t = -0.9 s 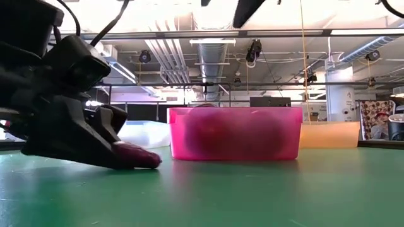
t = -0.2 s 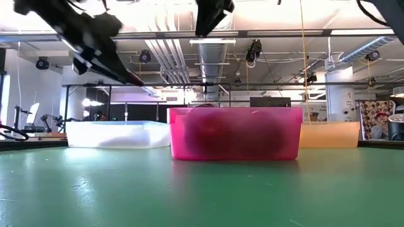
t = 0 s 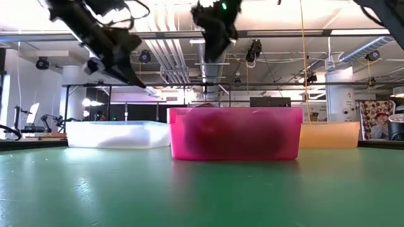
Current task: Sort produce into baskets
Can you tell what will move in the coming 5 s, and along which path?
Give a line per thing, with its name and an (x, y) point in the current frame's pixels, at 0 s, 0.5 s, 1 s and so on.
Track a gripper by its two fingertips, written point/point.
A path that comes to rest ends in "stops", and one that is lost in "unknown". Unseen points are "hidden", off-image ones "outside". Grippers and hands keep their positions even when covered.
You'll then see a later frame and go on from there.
purple sweet potato: (135, 81) (136, 112) hidden hidden hidden hidden hidden hidden hidden hidden hidden
robot's left gripper: (134, 83)/(135, 82) (141, 118)/(142, 118) (145, 130)/(148, 130) (137, 126)/(144, 124) (148, 63)/(152, 53) (166, 7)/outside (152, 25)/(151, 13) (148, 37)/(145, 25) (134, 55)/(127, 44) (122, 80)/(116, 70) (108, 74)/(99, 66)
robot's right gripper: (206, 60)/(211, 60) (222, 34)/(229, 39) (251, 39)/(257, 45) (260, 44)/(263, 48) (270, 22)/(270, 22) (280, 64)/(280, 64) (300, 39)/(300, 39) (311, 45)/(311, 45) (318, 43)/(318, 43) (322, 66)/(322, 66) (322, 68)/(322, 69)

